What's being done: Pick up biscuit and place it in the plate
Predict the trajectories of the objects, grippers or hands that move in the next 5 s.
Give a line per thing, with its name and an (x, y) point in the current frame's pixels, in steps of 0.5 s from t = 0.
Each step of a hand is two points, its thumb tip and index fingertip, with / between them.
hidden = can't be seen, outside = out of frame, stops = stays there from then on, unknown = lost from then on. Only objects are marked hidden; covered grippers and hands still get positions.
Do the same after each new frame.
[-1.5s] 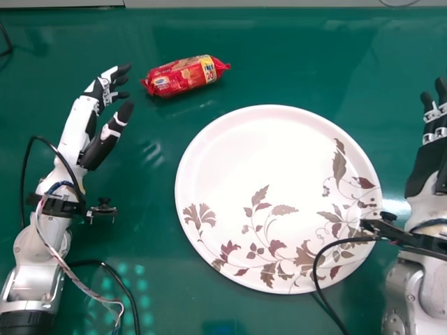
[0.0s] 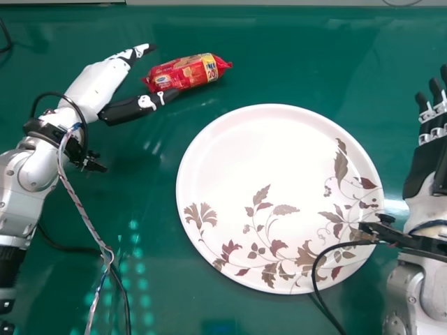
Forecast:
red biscuit packet: (187, 73) (187, 73) (187, 73) (187, 73) (192, 70) (196, 67) (204, 52) (224, 37) (266, 89) (280, 141) (288, 161)
left robot hand: (177, 91)/(155, 47) (198, 90)/(179, 51) (194, 90)/(175, 56) (191, 94)/(170, 61) (192, 84)/(173, 59) (194, 75)/(176, 56) (198, 58)/(181, 42) (214, 46)/(197, 24) (251, 100)/(238, 72) (266, 150)/(255, 118) (269, 172)/(270, 123)
right robot hand: (446, 147)/(420, 94) (446, 147)/(420, 94) (446, 152)/(423, 97) (446, 154)/(423, 98) (446, 157)/(424, 100) (446, 160)/(424, 103) (446, 158)/(423, 102) (446, 152)/(420, 99) (446, 150)/(420, 97) (446, 154)/(421, 101) (446, 155)/(420, 102)

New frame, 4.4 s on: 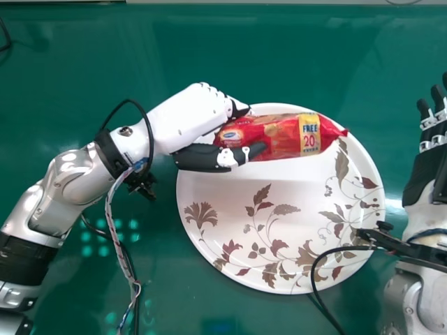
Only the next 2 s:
red biscuit packet: (279, 137) (286, 157) (294, 178) (297, 186) (297, 186)
left robot hand: (265, 145)/(252, 117) (268, 168)/(267, 122) (271, 190)/(281, 128) (256, 182)/(268, 109) (230, 153)/(235, 74)

